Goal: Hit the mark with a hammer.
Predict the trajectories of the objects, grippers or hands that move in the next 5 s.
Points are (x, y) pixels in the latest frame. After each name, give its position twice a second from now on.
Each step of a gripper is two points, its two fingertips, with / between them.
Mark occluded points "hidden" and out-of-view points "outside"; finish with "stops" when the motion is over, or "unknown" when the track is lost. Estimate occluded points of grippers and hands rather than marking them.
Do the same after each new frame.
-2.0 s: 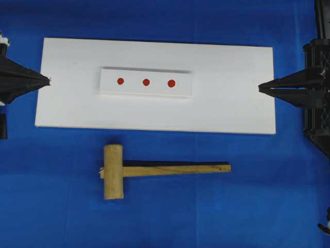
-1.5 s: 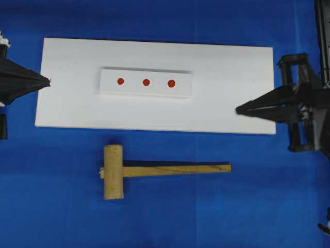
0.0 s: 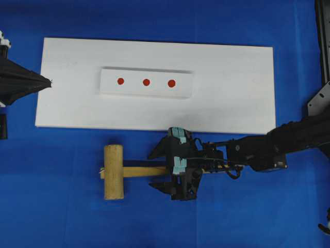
wooden mallet: (165, 171) (165, 170) (165, 167) (167, 164) (166, 136) (163, 104) (158, 86) (153, 78) stops
robot's left gripper: (48, 79)/(48, 82) (49, 80)/(48, 82) (48, 80)/(48, 83) (48, 79)/(48, 82) (49, 80)/(48, 83) (50, 82)/(49, 85) (50, 82)/(49, 85) (50, 82)/(50, 85) (50, 81)/(49, 84) (54, 61)/(46, 101) (70, 60)/(64, 101)
robot's right gripper: (148, 188)/(150, 157) (150, 177)/(150, 171) (147, 176)/(147, 171) (148, 170)/(147, 164) (144, 150)/(144, 144) (141, 98)/(142, 92) (139, 88)/(139, 81) (135, 80)/(135, 73) (136, 83)/(135, 77) stops

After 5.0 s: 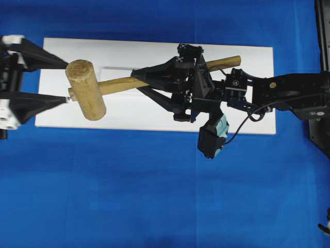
wooden mallet: (154, 80) (155, 75) (155, 74) (153, 74) (153, 77) (152, 81) (151, 82) (151, 85) (154, 87) (159, 88) (164, 89)
robot's left gripper: (71, 60)/(65, 101) (104, 55)/(103, 95) (112, 66)/(112, 84) (112, 66)/(112, 85) (110, 65)/(111, 86) (110, 73)/(109, 96) (109, 73)/(109, 96) (110, 76)/(109, 99) (109, 64)/(108, 109) (84, 63)/(82, 106) (44, 63)/(41, 106)
robot's right gripper: (136, 83)/(135, 77) (136, 79)/(136, 73) (136, 77)/(136, 71) (136, 85)/(137, 50) (141, 95)/(141, 50) (142, 96)/(146, 51) (144, 90)/(147, 62) (146, 88)/(146, 84) (146, 86)/(147, 83) (154, 88)/(155, 84) (164, 93)/(164, 89)

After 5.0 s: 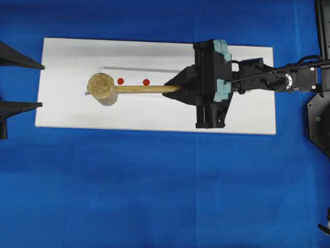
wooden mallet: (164, 89) (171, 68) (172, 74) (174, 78) (190, 73) (199, 74) (203, 83) (224, 74) (227, 75) (230, 76) (226, 78)
robot's right gripper: (164, 93)/(164, 89) (168, 65)/(168, 62) (167, 71)/(167, 68) (170, 85)/(171, 82) (189, 73)/(190, 70) (193, 78)/(194, 75) (194, 87)/(195, 85) (220, 78)/(221, 75) (224, 90)/(225, 87) (223, 89)/(224, 86) (223, 83)/(224, 80)

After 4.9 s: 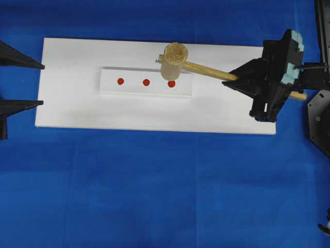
wooden mallet: (232, 76) (197, 83) (172, 88) (167, 89) (167, 89) (167, 89) (166, 90) (166, 90) (164, 92) (162, 94) (159, 87)
robot's left gripper: (45, 63)/(43, 105) (45, 64)/(43, 105) (45, 64)/(43, 105) (61, 63)/(61, 103) (101, 61)/(103, 102) (121, 61)/(124, 101) (122, 67)/(124, 97) (122, 73)/(123, 94) (122, 74)/(123, 95) (120, 76)/(122, 96) (119, 76)/(123, 87)
robot's right gripper: (225, 82)/(226, 80) (196, 89)/(196, 87) (162, 92)/(163, 89) (162, 93)/(162, 90) (162, 93)/(162, 90) (162, 93)/(162, 90) (161, 93)/(162, 90) (161, 95)/(161, 92) (157, 103)/(160, 83) (155, 107)/(161, 69) (155, 108)/(159, 69)

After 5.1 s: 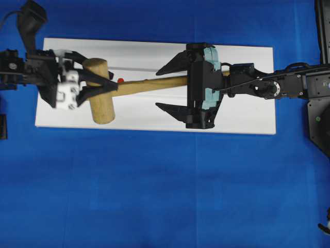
wooden mallet: (158, 85) (151, 88) (151, 91) (151, 94) (151, 94) (164, 92) (177, 91) (176, 109) (167, 151) (164, 175) (162, 176)
robot's left gripper: (116, 75)/(121, 84) (102, 84)/(105, 86) (102, 86)/(106, 88) (102, 87)/(105, 90) (101, 86)/(107, 91) (90, 86)/(96, 93) (67, 86)/(71, 95) (68, 75)/(71, 96) (66, 55)/(69, 90) (61, 51)/(64, 86) (58, 51)/(62, 86)
robot's right gripper: (155, 108)/(159, 69) (156, 109)/(160, 70) (157, 93)/(158, 81) (157, 92)/(157, 86) (157, 94)/(158, 88) (173, 96)/(173, 90) (187, 94)/(188, 89) (180, 114)/(181, 108) (172, 155)/(172, 149) (169, 178)/(170, 172) (167, 179)/(167, 174)

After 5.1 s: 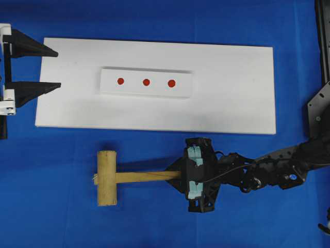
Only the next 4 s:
robot's left gripper: (58, 52)/(62, 86) (58, 51)/(62, 86) (58, 52)/(62, 86) (58, 52)/(62, 86) (59, 53)/(62, 88) (57, 54)/(60, 89) (45, 58)/(45, 95) (36, 72)/(34, 109) (36, 79)/(33, 114)
robot's right gripper: (166, 178)/(166, 173) (168, 176)/(168, 170) (168, 189)/(171, 158) (165, 191)/(167, 158) (168, 165)/(171, 131) (178, 115)/(183, 80) (225, 109)/(228, 73) (256, 116)/(258, 84) (265, 115)/(267, 84)

